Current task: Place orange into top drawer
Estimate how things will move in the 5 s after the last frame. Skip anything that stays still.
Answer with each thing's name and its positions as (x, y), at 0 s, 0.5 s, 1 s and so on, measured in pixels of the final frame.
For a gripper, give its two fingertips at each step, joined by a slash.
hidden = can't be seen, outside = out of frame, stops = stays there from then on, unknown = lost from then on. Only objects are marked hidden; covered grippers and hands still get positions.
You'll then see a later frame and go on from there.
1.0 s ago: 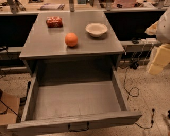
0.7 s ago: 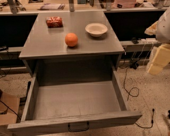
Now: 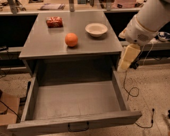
orange: (71, 40) (71, 40) (71, 40) (71, 40) (71, 40) (71, 40) (71, 40) (73, 40) (73, 46) (73, 63) (73, 82)
robot gripper: (120, 70)/(119, 36) (101, 61)/(99, 29) (94, 56)/(92, 26) (85, 53)/(84, 26) (76, 51)/(76, 26) (70, 49)/(70, 28) (69, 48)/(70, 35) (72, 49)/(72, 35) (73, 55)/(71, 39) (73, 73)/(70, 55) (74, 92)/(69, 75)

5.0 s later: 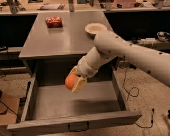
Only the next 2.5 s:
orange: (73, 82) (75, 92) (76, 95) (79, 94) stops
robot gripper: (74, 92)/(69, 75) (74, 101)/(72, 86) (74, 103)/(74, 89) (76, 103)/(78, 89) (76, 102)/(79, 88) (76, 101)/(80, 87)

